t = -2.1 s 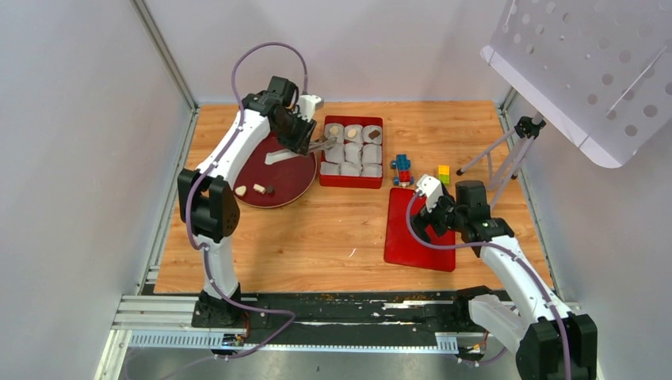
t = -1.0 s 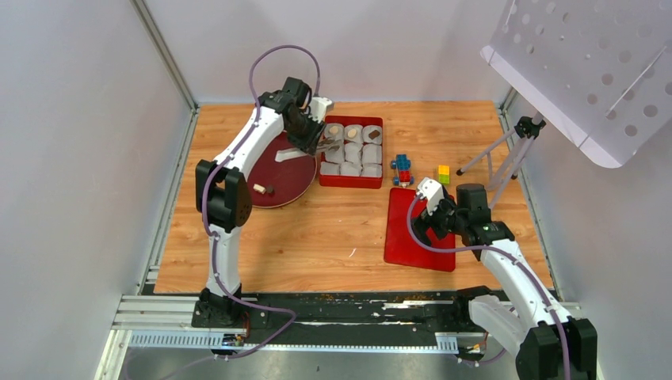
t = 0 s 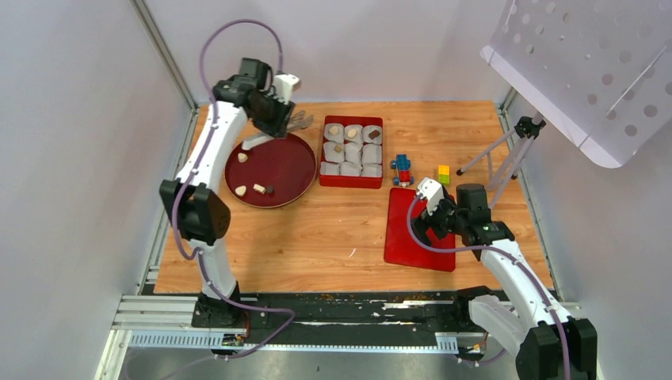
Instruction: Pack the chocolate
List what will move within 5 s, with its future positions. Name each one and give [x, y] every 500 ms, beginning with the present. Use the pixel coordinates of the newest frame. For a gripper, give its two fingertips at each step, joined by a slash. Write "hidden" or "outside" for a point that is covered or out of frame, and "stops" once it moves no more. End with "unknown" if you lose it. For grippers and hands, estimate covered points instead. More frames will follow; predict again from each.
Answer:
metal tongs with white handle: [278, 131] [243, 176] [244, 183] [244, 185] [245, 185] [254, 172] [265, 155] [318, 147] [324, 147] stops
round dark chocolate: [270, 190] [270, 190] [270, 190] [270, 190] [270, 190] [283, 174] [299, 152] [352, 143] [353, 143] [352, 149] [352, 151]
robot's left gripper: [275, 131]/[284, 136] [244, 175]/[252, 180] [242, 181]/[251, 187] [242, 184]/[251, 189] [243, 185]/[252, 190] [246, 188]/[251, 190] [267, 157]/[271, 160] [321, 149]/[325, 152] [325, 148]/[329, 151] stops

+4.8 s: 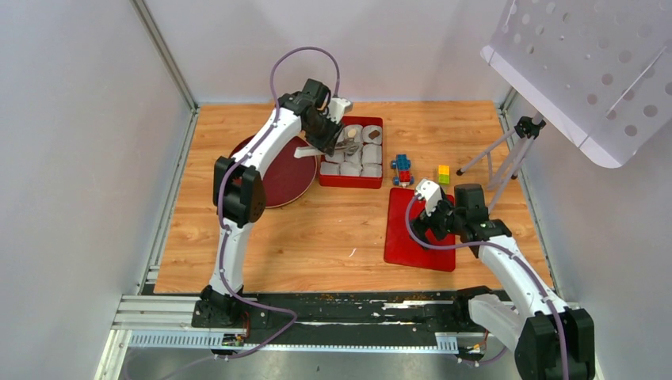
metal tongs with white handle: [328, 149] [326, 145] [254, 157] [232, 184] [234, 188] [237, 190] [253, 185] [290, 165] [325, 156] [336, 152] [340, 154]
rectangular white chocolate: hidden [258, 190] [258, 190] [258, 190] [258, 190] [258, 190] [275, 183] [324, 158] [357, 150] [366, 145] [368, 148]
robot's left gripper: [326, 150]/[333, 155] [325, 148]/[329, 150] [253, 161]/[260, 165] [229, 188]/[238, 189] [232, 190]/[245, 189] [235, 192]/[248, 192] [242, 193]/[248, 193] [292, 167]/[297, 168] [330, 156]/[334, 158] [337, 155]/[342, 156] [341, 156]/[346, 158]

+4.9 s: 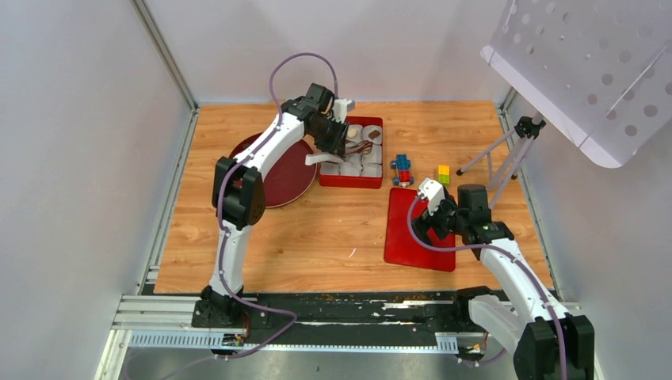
metal tongs with white handle: [339, 153] [342, 154] [331, 144] [294, 152] [236, 178] [224, 182] [224, 183] [228, 180] [253, 156] [287, 158] [304, 157]
heart-shaped white chocolate: hidden hidden hidden hidden [240, 190] [240, 190] [240, 190] [246, 186] [284, 156] [317, 161] [333, 163]
robot's left gripper: [340, 156]/[345, 157] [342, 156]/[348, 158] [344, 148]/[351, 151] [286, 137]/[291, 139] [234, 185]/[245, 189] [221, 179]/[233, 184] [217, 184]/[228, 189] [219, 181]/[228, 186] [260, 156]/[268, 161] [299, 157]/[305, 162] [304, 158]/[310, 163]

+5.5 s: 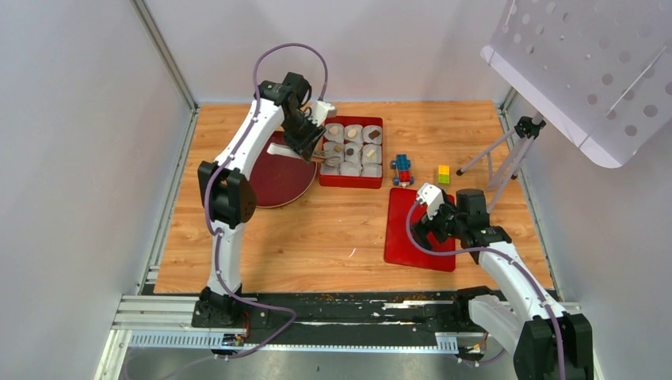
metal tongs with white handle: [304, 155] [302, 151] [249, 142] [231, 146] [230, 152] [229, 155] [229, 159] [229, 161] [231, 155] [276, 153] [311, 158]
round cream chocolate: hidden hidden [243, 157] [243, 157] [243, 157] [243, 157] [243, 157] [243, 157] [252, 146] [308, 142] [346, 151]
robot's left gripper: [303, 156]/[310, 162] [302, 155]/[309, 160] [250, 136]/[260, 141] [218, 146]/[231, 150] [222, 153]/[234, 157] [223, 157]/[234, 160] [221, 161]/[233, 164] [221, 163]/[231, 166] [226, 161]/[235, 163] [280, 151]/[288, 155] [317, 162]/[323, 167]

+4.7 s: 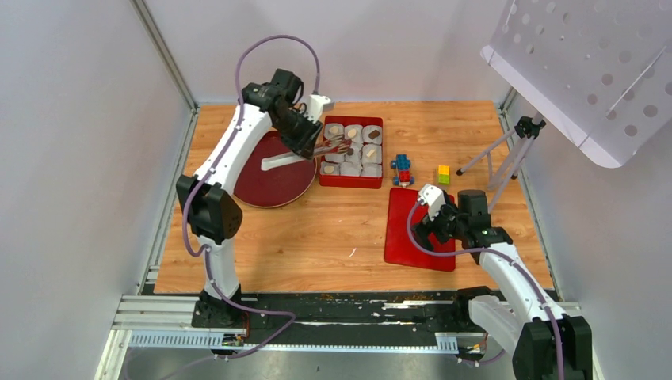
metal tongs with white handle: [306, 154] [315, 161] [320, 166] [320, 168] [322, 160] [285, 140] [235, 143] [227, 162] [222, 199] stops
round cream chocolate: [343, 145] [349, 156] [352, 163] stops
robot's left gripper: [304, 154]/[311, 159] [318, 165]/[324, 170] [320, 167]/[326, 172] [321, 169]/[327, 174] [321, 162]/[328, 169] [278, 135]/[289, 141] [229, 137]/[244, 141] [223, 144]/[238, 144] [229, 150]/[245, 153] [215, 178]/[225, 185] [215, 191]/[222, 197]
robot's right gripper: [413, 238]/[432, 216] [415, 237]/[434, 215] [415, 237]/[434, 215] [415, 236]/[434, 214] [415, 236]/[434, 214] [415, 236]/[434, 214] [415, 236]/[434, 214] [415, 238]/[433, 216] [415, 238]/[433, 216] [414, 235]/[433, 214] [413, 224]/[431, 201]

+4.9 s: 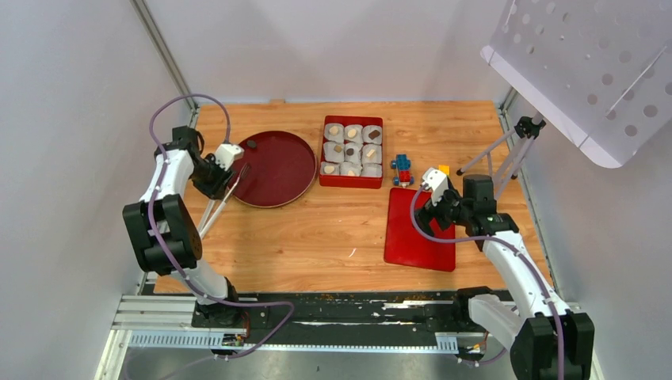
metal tongs with white handle: [222, 199] [222, 199] [222, 199] [222, 199] [221, 198] [220, 195] [220, 195] [223, 186] [238, 177] [269, 179] [313, 185]
robot's left gripper: [215, 192]/[223, 198] [211, 171]/[220, 176] [236, 169]/[245, 174] [235, 160]/[244, 165] [227, 164]/[236, 169] [242, 159]/[250, 164] [244, 167]/[244, 167] [245, 162]/[245, 162] [260, 146]/[260, 146] [279, 155]/[279, 155] [322, 172]/[322, 172]
robot's right gripper: [413, 224]/[431, 202] [412, 225]/[430, 203] [411, 225]/[430, 203] [412, 225]/[431, 203] [411, 226]/[430, 204] [411, 226]/[430, 204] [411, 226]/[430, 204] [411, 223]/[429, 201] [393, 205]/[408, 178] [379, 191]/[391, 164] [339, 178]/[344, 154]

